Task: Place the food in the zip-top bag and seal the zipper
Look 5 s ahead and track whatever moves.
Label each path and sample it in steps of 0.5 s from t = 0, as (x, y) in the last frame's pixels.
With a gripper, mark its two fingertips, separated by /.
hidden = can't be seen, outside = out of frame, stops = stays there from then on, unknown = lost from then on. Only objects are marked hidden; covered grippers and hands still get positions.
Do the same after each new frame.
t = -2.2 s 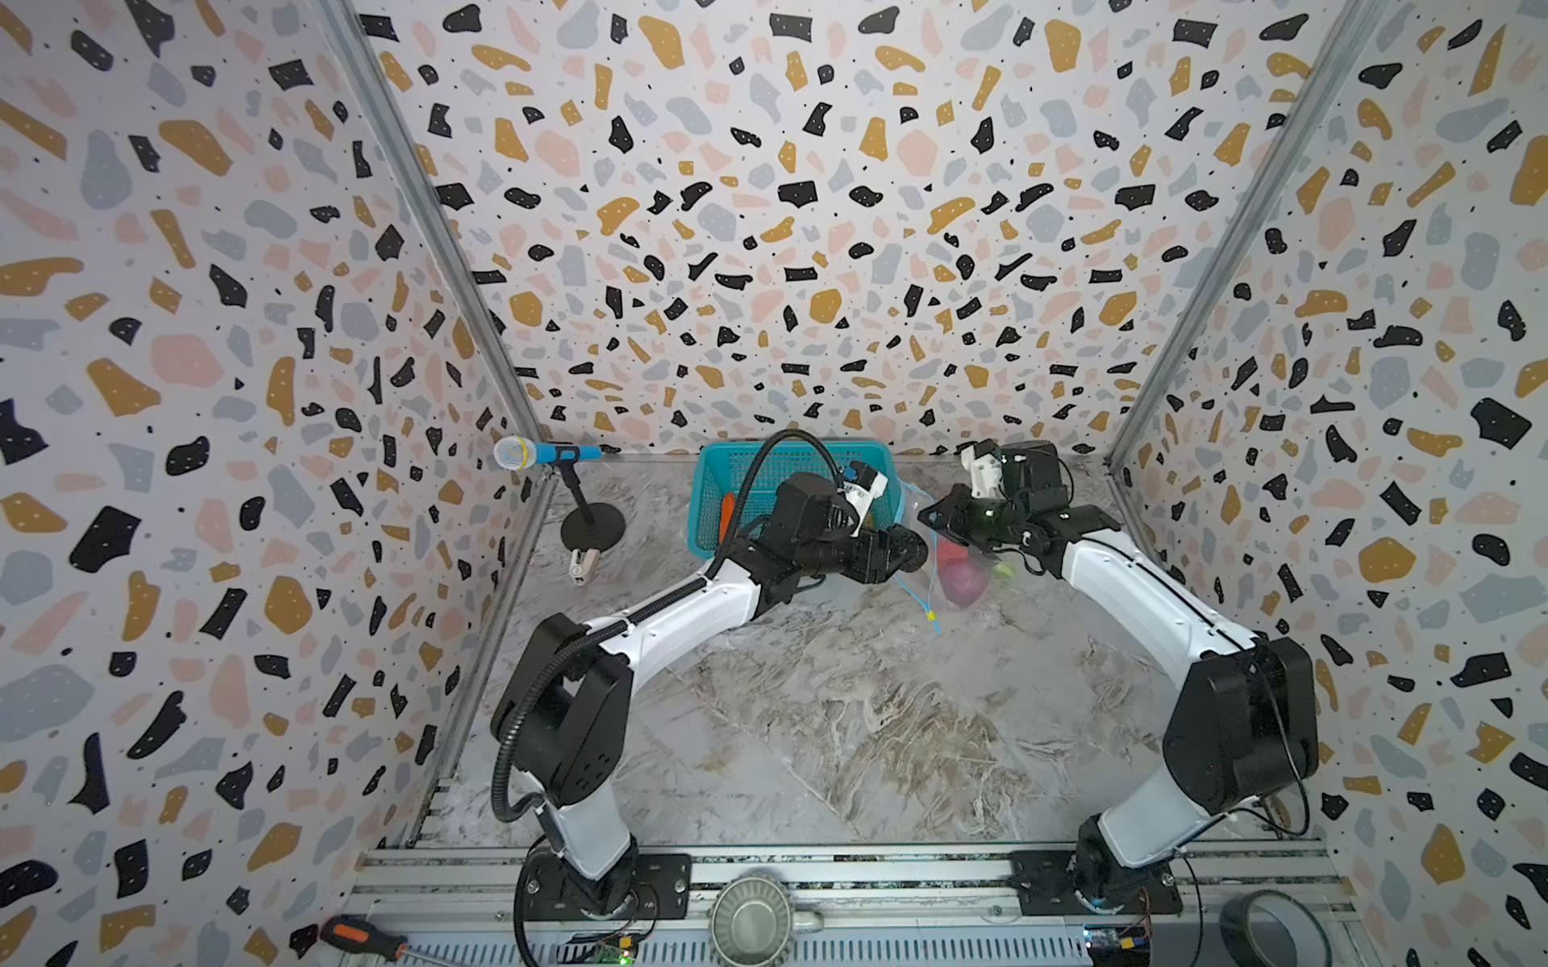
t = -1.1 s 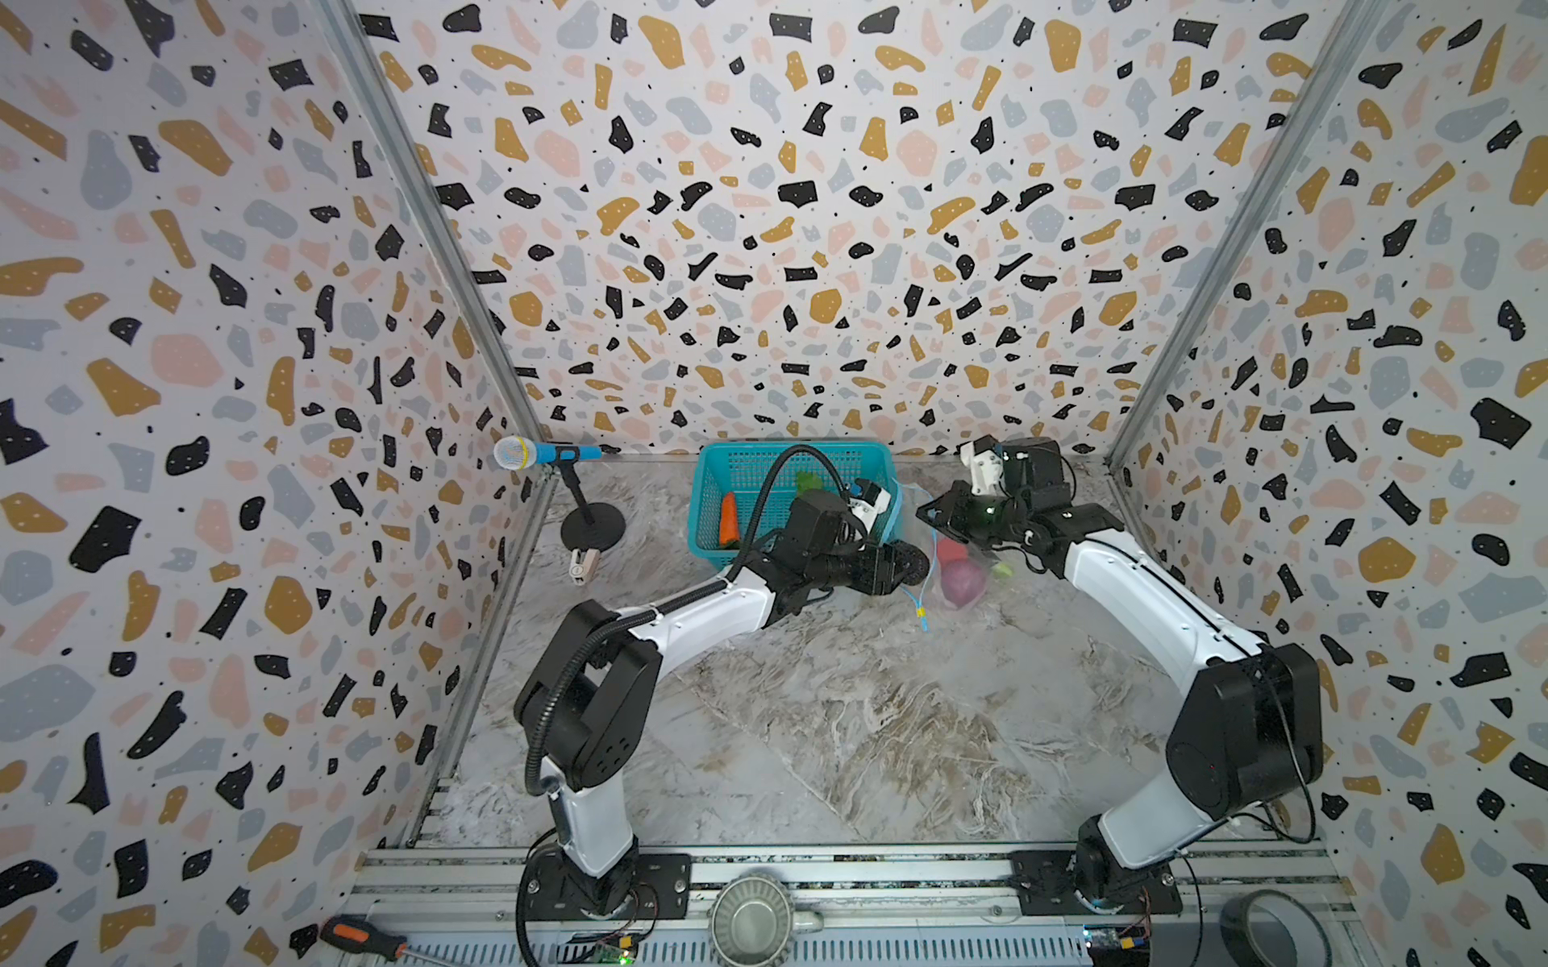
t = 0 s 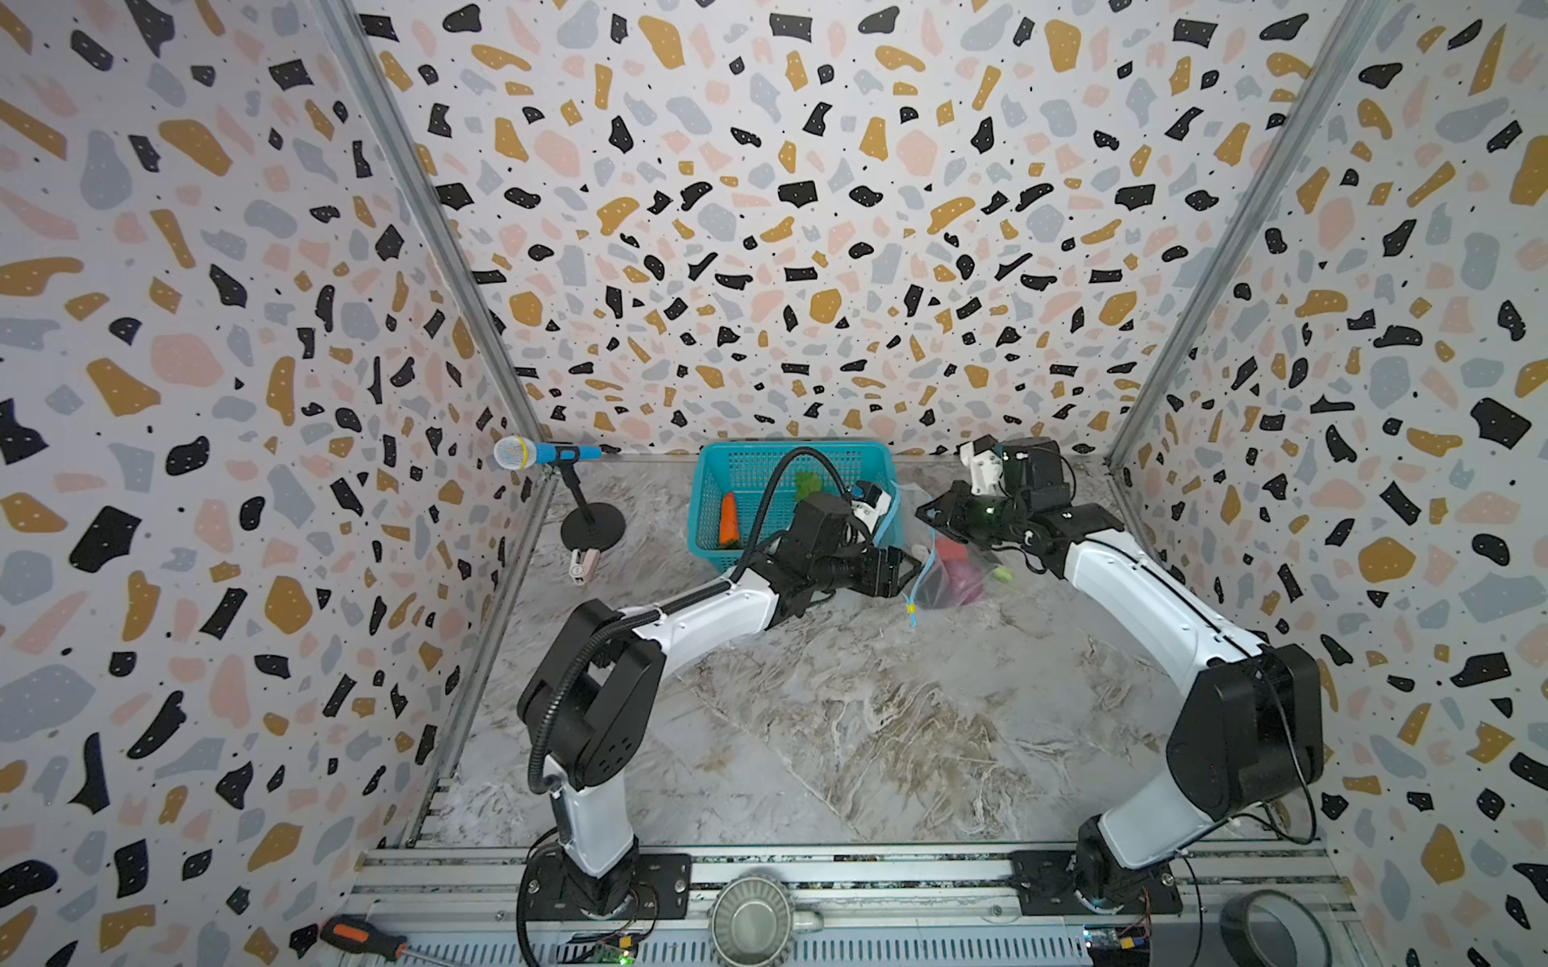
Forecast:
clear zip-top bag: (953, 566) (955, 566) (955, 563) (955, 561) (956, 558) (957, 558) (960, 553) (967, 535) (972, 519) (1004, 527) (1060, 539)
dark avocado: (938, 583) (953, 587) (954, 587) (955, 587) (955, 587) (955, 583) (958, 578) hidden (958, 577) (986, 586) (1036, 597)
purple onion: (963, 583) (972, 575) (975, 575) (978, 575) (980, 575) (982, 575) hidden hidden (966, 590) (998, 600) (1054, 611)
red pepper: (951, 554) (953, 551) (955, 553) (956, 555) (958, 556) hidden hidden hidden (942, 541) (986, 549) (1047, 562)
robot's left gripper: (885, 558)/(919, 568) (868, 542)/(896, 548) (879, 555)/(886, 555) (888, 558)/(889, 558) (903, 558)/(903, 558) (913, 550)/(914, 550) (916, 552)/(916, 552) (952, 507)/(952, 507) (972, 480)/(972, 480) (963, 488)/(963, 488) (1045, 485)/(1045, 484)
robot's right gripper: (917, 512)/(917, 512) (922, 511)/(922, 511) (924, 511)/(924, 511) (926, 512)/(926, 512) (935, 523)/(943, 527) (941, 539)/(954, 543) (937, 556)/(937, 556) (960, 519)/(960, 519) (1013, 491)/(1014, 492) (1045, 491)/(1045, 491) (1135, 491)/(1136, 492)

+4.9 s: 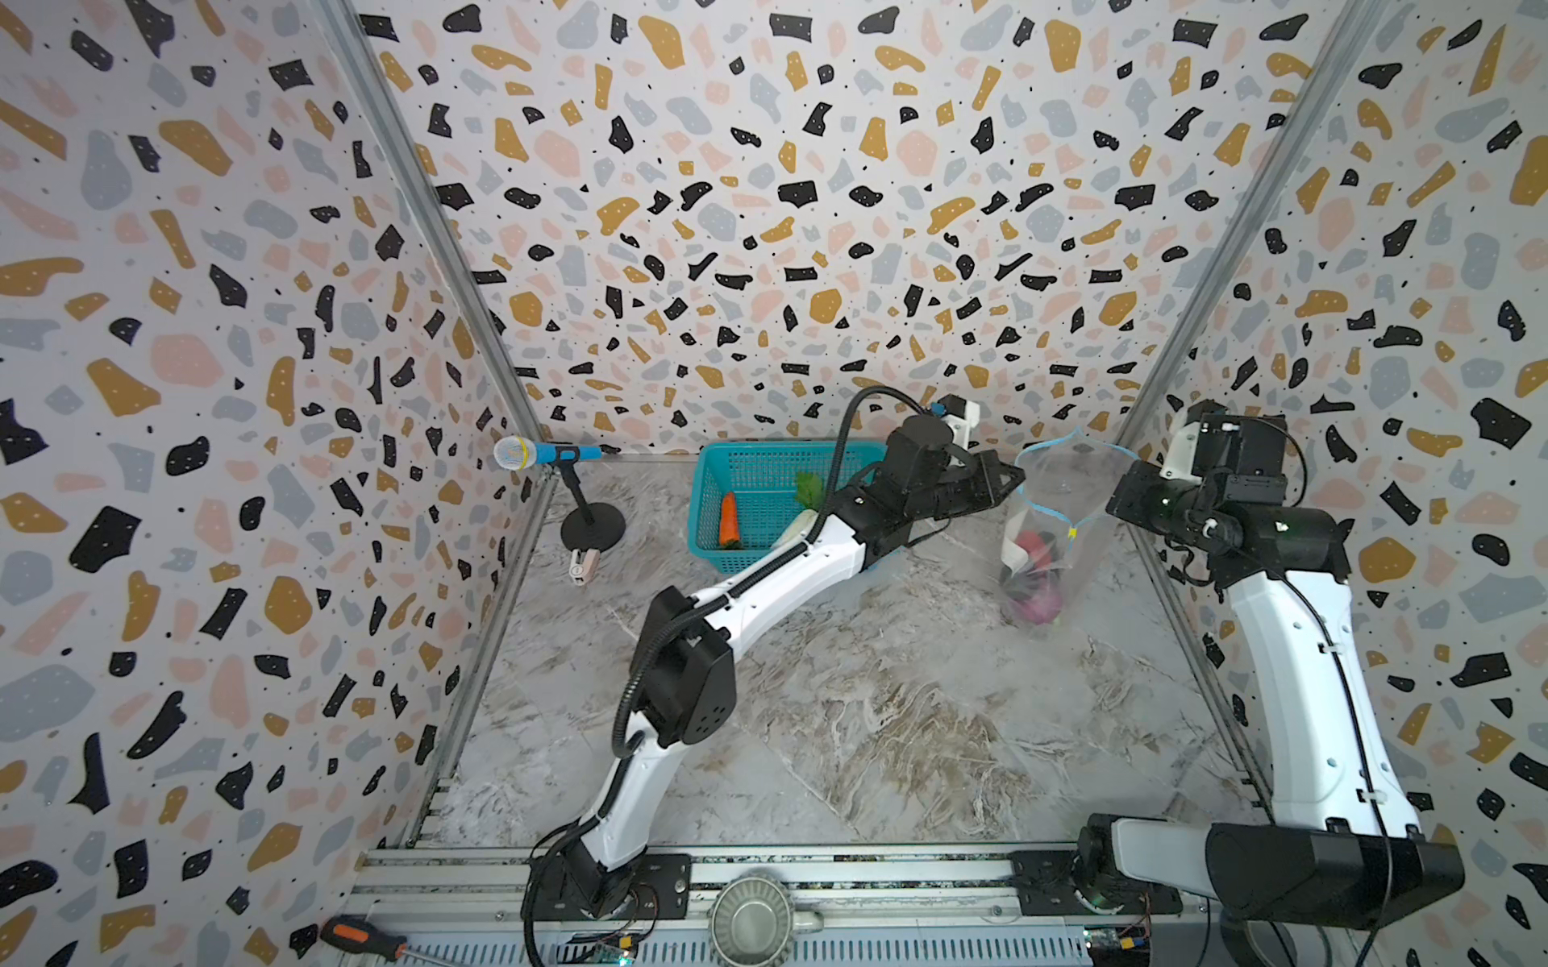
clear zip-top bag: (1055, 527) (1081, 587) (1043, 587) (1025, 589) (1019, 592) stops
dark avocado: (1023, 587) (1086, 636) (1064, 630) (1056, 630) stops
purple onion: (1035, 602) (1127, 648) (1105, 642) (1099, 639) stops
red pepper: (1033, 551) (1103, 604) (1075, 602) (1067, 602) (1065, 604) (1064, 604) (1068, 599) (1069, 597) (1061, 597) stops
robot's left gripper: (1024, 477)/(1025, 477) (1012, 550)/(1013, 550) (953, 564)/(953, 564) (936, 579)/(936, 579) (930, 583)/(934, 580) (929, 563)/(940, 556) (931, 511)/(948, 506) (862, 435)/(884, 434) (792, 458)/(827, 462) (785, 498)/(816, 505) (787, 521)/(818, 529)
robot's right gripper: (1122, 489)/(1122, 490) (1091, 531)/(1092, 531) (1007, 549)/(1007, 549) (981, 562)/(981, 562) (965, 573)/(966, 573) (964, 571)/(965, 571) (967, 558)/(968, 559) (970, 558)/(970, 558) (959, 561)/(959, 561) stops

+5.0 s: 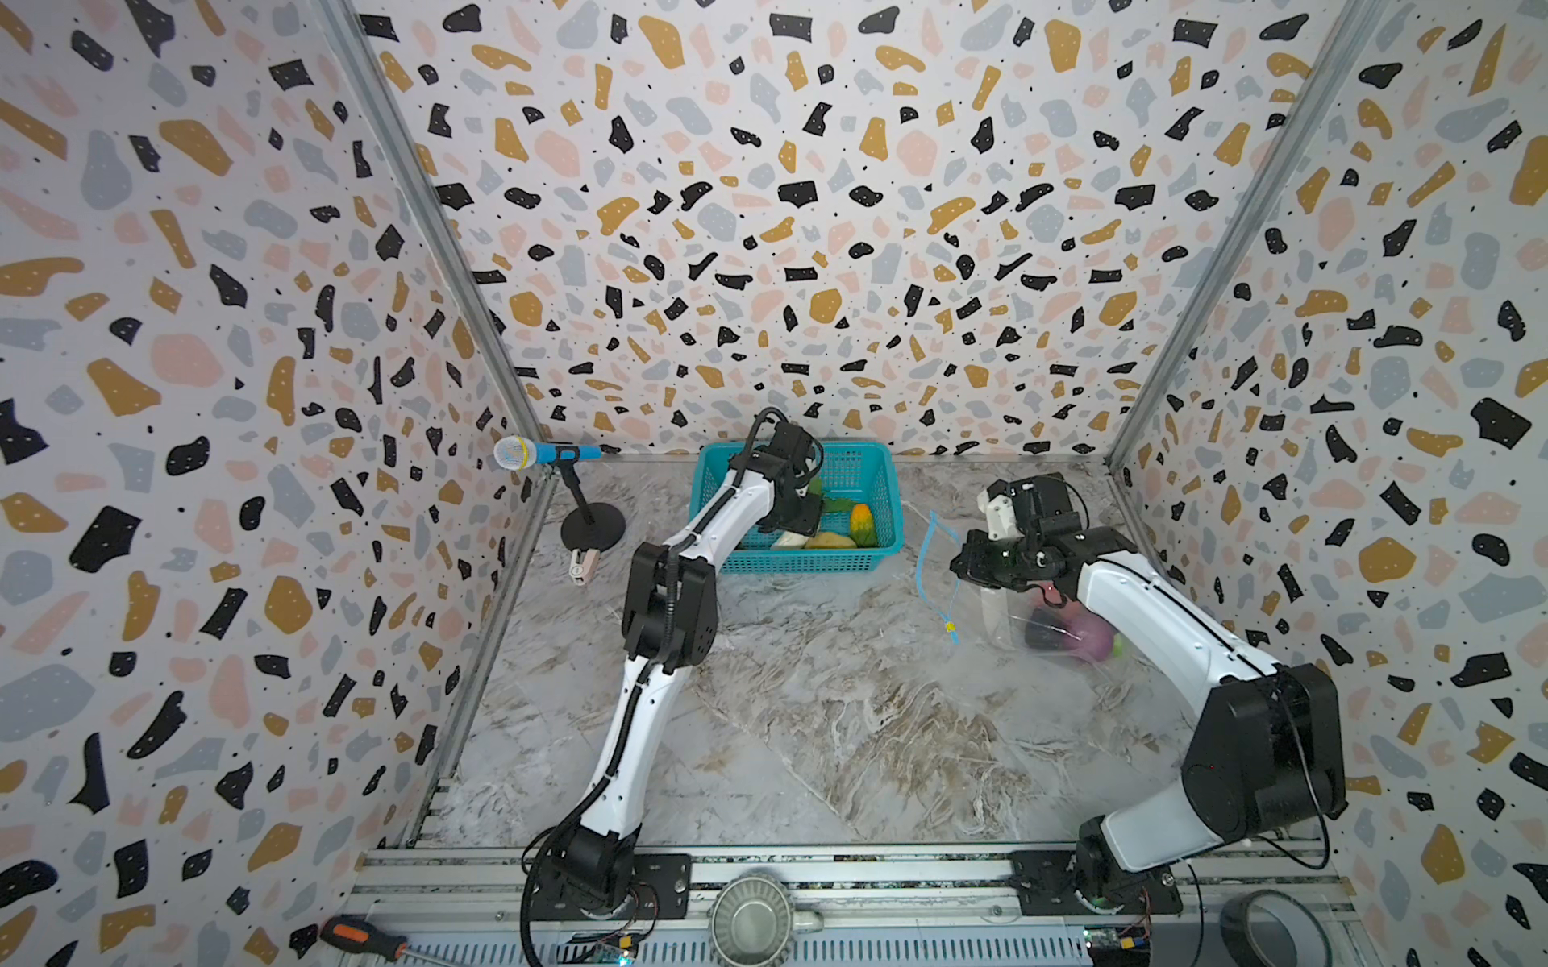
white radish with green leaves: (801, 513) (801, 513) (802, 514) (802, 511) (808, 492) (845, 476) (903, 478) (920, 485) (936, 493) (936, 508) (943, 515)
robot's left gripper: (787, 521)/(818, 529) (787, 525)/(817, 532) (795, 525)/(815, 528) (794, 525)/(812, 528) (797, 479)/(816, 478) (847, 478)/(865, 474) (901, 476)/(918, 473) (922, 493)/(938, 491) (937, 491)/(955, 493) (941, 511)/(959, 513) (947, 515)/(968, 520)
robot's right gripper: (952, 566)/(952, 566) (952, 565)/(952, 565) (951, 564)/(951, 564) (949, 562)/(950, 563) (946, 563)/(946, 563) (939, 561)/(939, 561) (953, 545)/(954, 545) (966, 537)/(967, 537) (970, 534)/(970, 534) stops

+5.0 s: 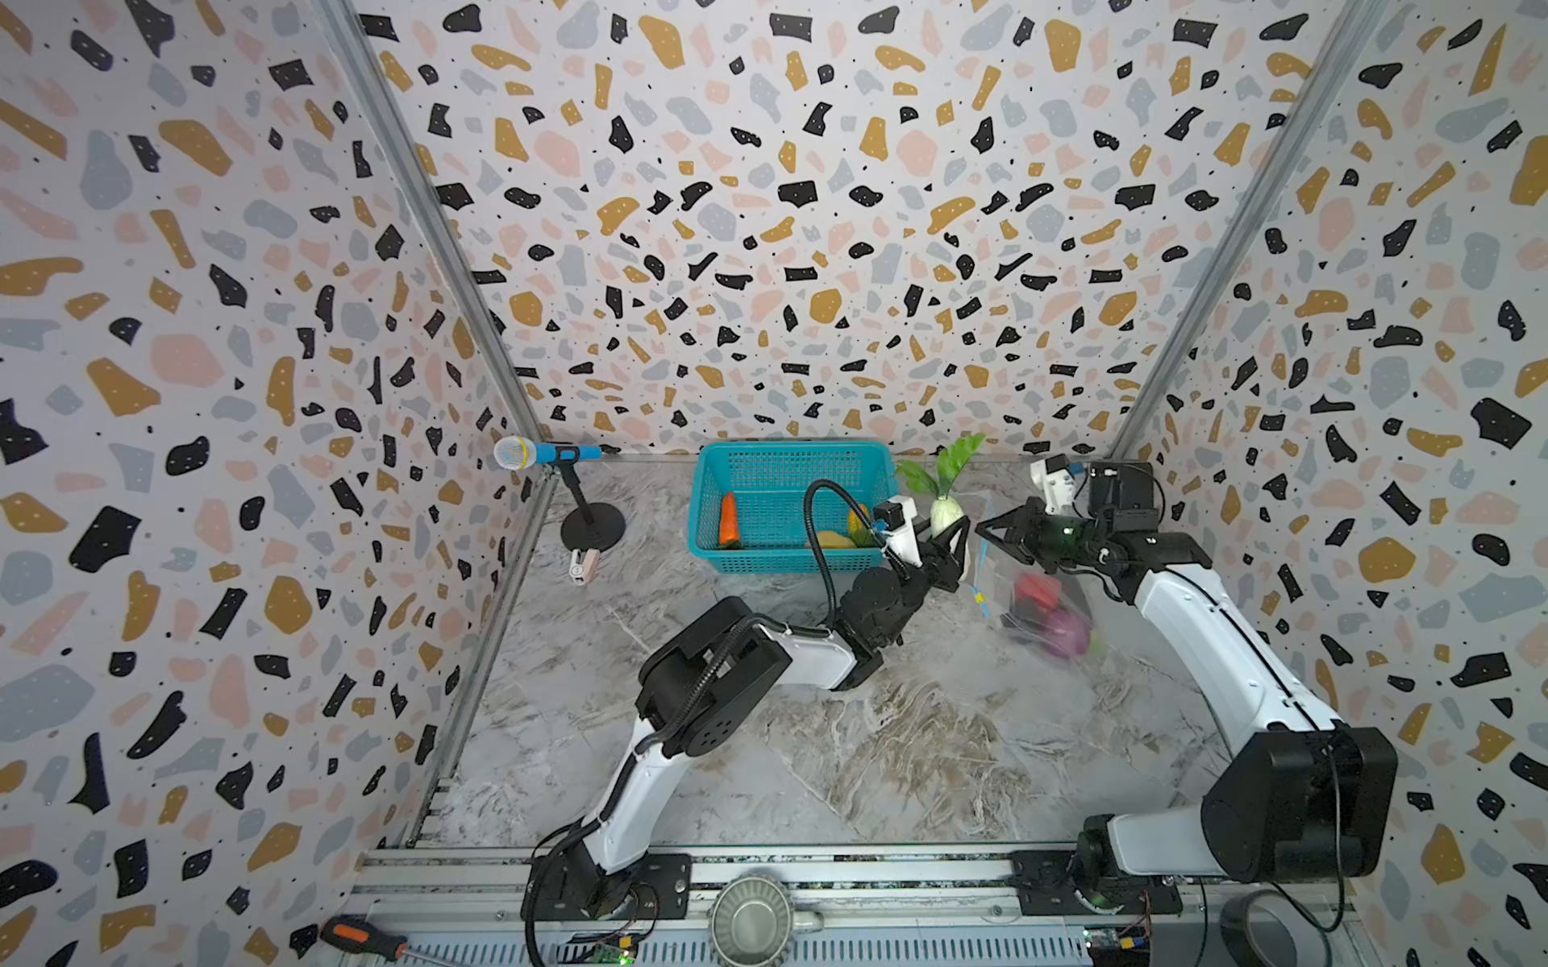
white radish with green leaves: (943, 515) (975, 573) stops
yellow potato: (830, 542) (830, 542) hidden hidden hidden (830, 542) (823, 544) (806, 546) (784, 544) stops
robot's left gripper: (947, 515)/(968, 520) (944, 519)/(969, 524) (932, 503)/(963, 508) (880, 476)/(915, 478) (834, 456)/(867, 466) (817, 503)/(851, 518) (813, 522)/(846, 539) (811, 528)/(845, 549) (785, 523)/(815, 539) (774, 504)/(805, 513) (766, 487)/(809, 484)

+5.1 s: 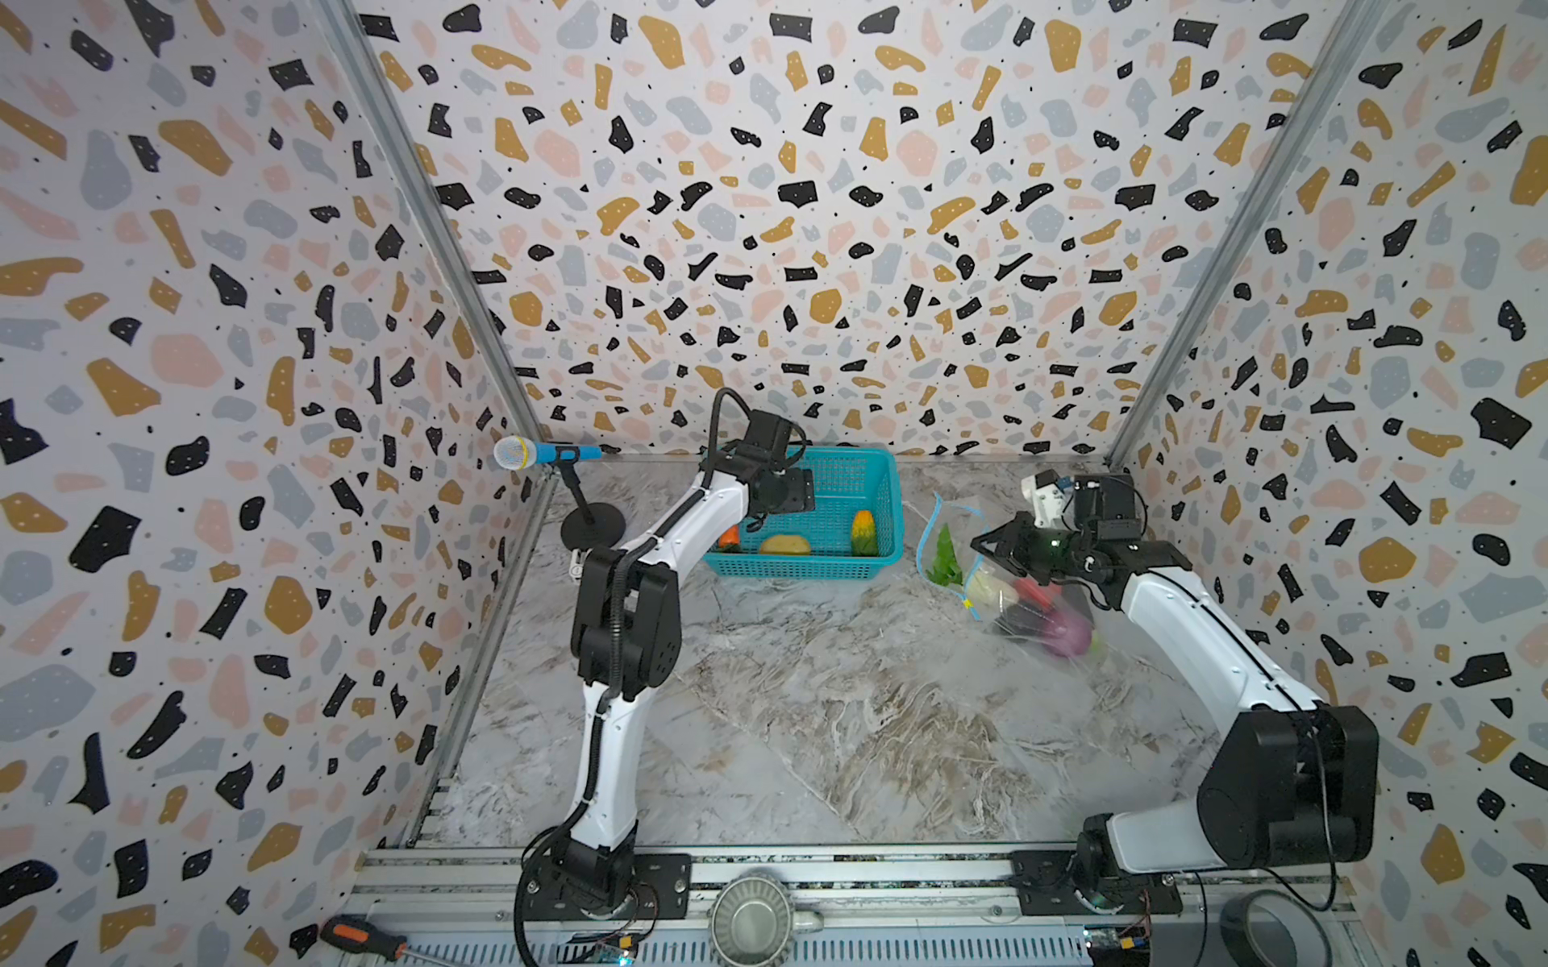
yellow potato: (784, 544) (784, 544) (784, 544) hidden hidden hidden (801, 532) (829, 522) (880, 518) (927, 526) (952, 529)
robot's left gripper: (765, 499)/(808, 495) (760, 532)/(806, 531) (762, 543)/(809, 547) (767, 547)/(814, 553) (772, 556)/(813, 561) (780, 549)/(813, 552) (787, 543)/(820, 544) (819, 521)/(852, 522) (865, 533)/(899, 538) (911, 548)/(942, 557) (933, 546)/(964, 553)

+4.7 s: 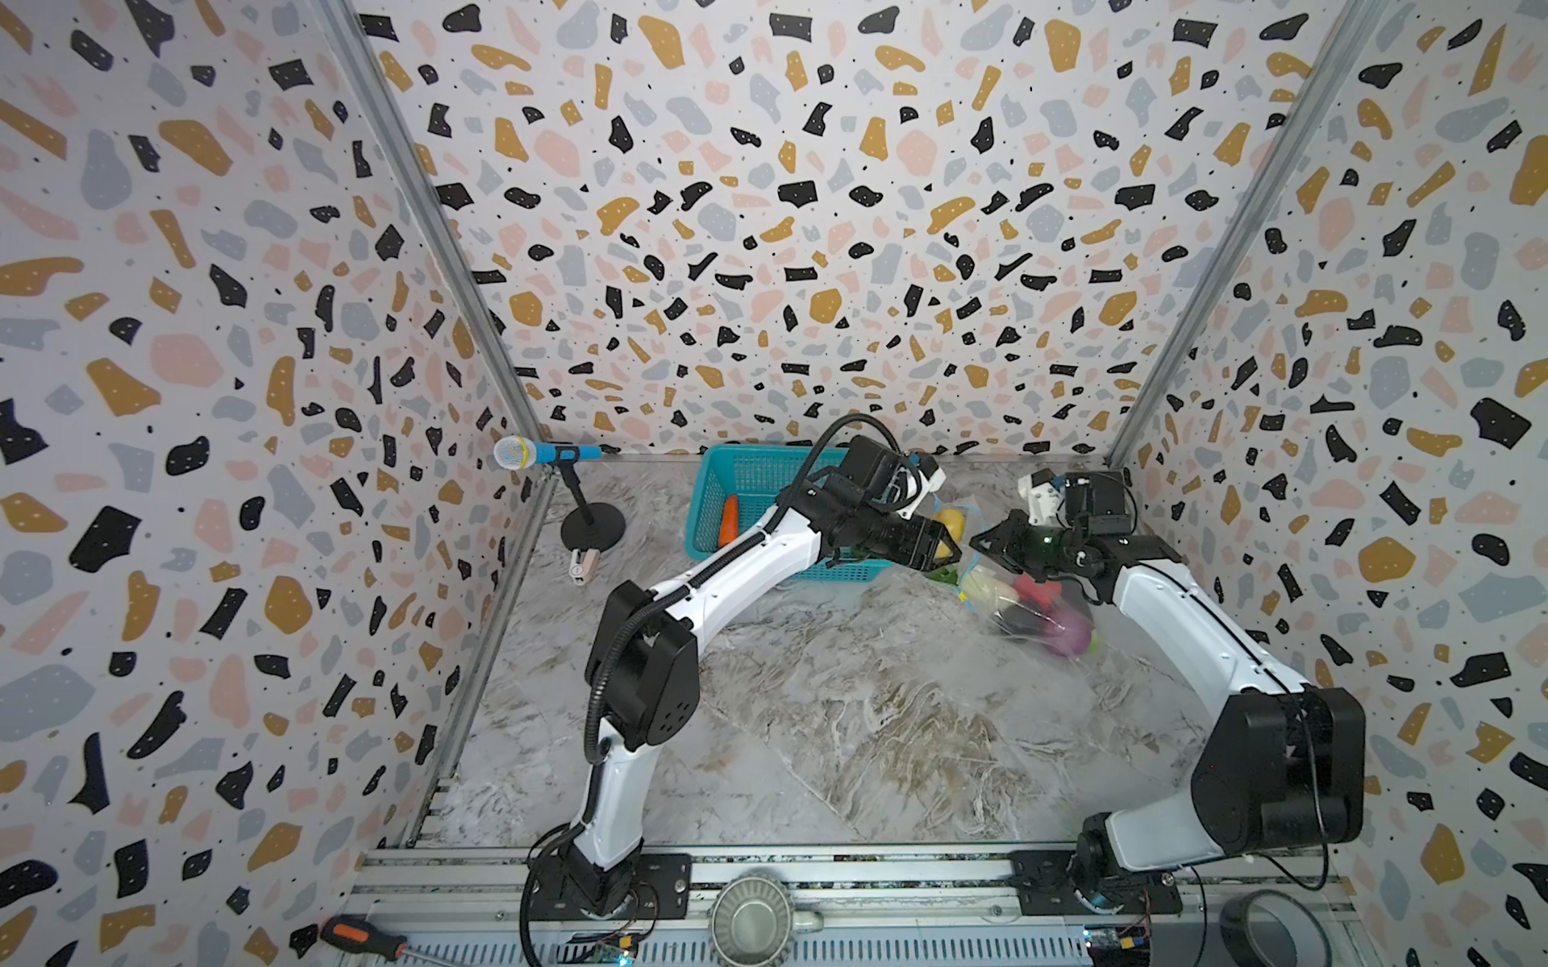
yellow potato: (948, 529) (955, 529) (956, 529) (955, 529) (957, 533) (1008, 573) (1022, 585) stops
robot's left gripper: (925, 547)/(956, 556) (937, 548)/(967, 553) (939, 547)/(970, 552) (940, 547)/(971, 552) (938, 546)/(972, 552) (937, 545)/(972, 552) (928, 536)/(964, 542) (896, 507)/(929, 509) (856, 497)/(889, 493) (838, 517)/(870, 512) (840, 528)/(867, 524)

